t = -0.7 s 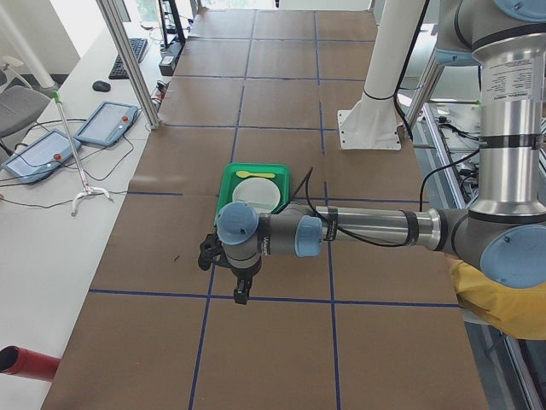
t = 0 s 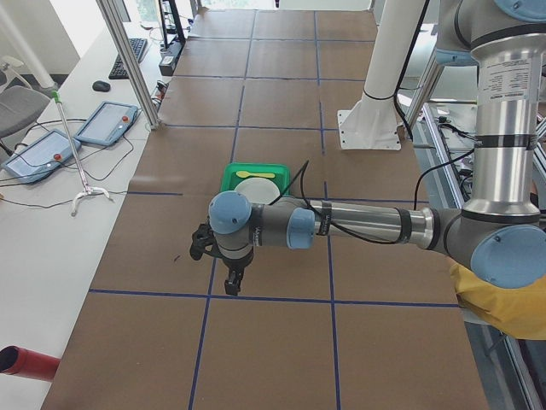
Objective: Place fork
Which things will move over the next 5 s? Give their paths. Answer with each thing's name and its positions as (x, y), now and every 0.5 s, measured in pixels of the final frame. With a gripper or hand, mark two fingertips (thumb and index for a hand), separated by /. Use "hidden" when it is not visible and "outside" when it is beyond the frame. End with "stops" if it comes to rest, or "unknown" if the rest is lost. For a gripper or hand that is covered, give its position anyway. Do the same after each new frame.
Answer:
black robot gripper: (231, 295)/(233, 290) (232, 263)/(233, 258) (232, 231)/(233, 227) (236, 214)/(237, 210) (244, 213)/(245, 208) (250, 212)/(251, 207) (252, 210)/(253, 206) (254, 209)/(255, 205) (254, 205)/(254, 202) (253, 200)/(253, 197) (249, 208)/(249, 205)
human hand on the left: outside outside outside (502, 211)/(503, 213) (486, 208)/(480, 208) (474, 206)/(464, 205) (481, 209)/(477, 211) (488, 212)/(491, 217) (494, 211)/(496, 211) (500, 206)/(497, 200) (511, 206)/(511, 197)
human hand on the right: outside outside outside (457, 205)/(458, 195) (457, 209)/(459, 200) (457, 212)/(459, 203) (457, 210)/(460, 200) (457, 209)/(460, 197) (461, 201)/(464, 189) (467, 191)/(469, 179) (479, 180)/(478, 170)

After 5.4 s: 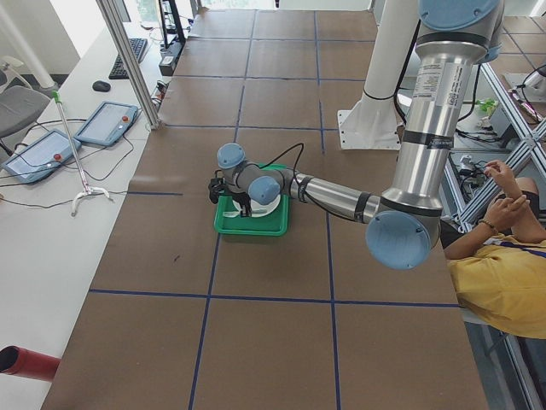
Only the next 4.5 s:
pale plastic fork: (244, 214) (242, 219) (243, 221) (243, 223) (244, 225) hidden hidden (244, 225) stops
black robot gripper: (246, 216)/(246, 214) (243, 223)/(243, 220) (243, 227)/(243, 223) (243, 230)/(243, 225) (242, 235)/(243, 230) (235, 277)/(237, 272) (234, 307)/(236, 301) (242, 316)/(243, 311) stops
human hand on the right: (488, 173)/(485, 165) (498, 168)/(495, 160) (498, 168)/(495, 160) (497, 168)/(494, 161) (497, 168)/(493, 161) outside outside outside outside outside

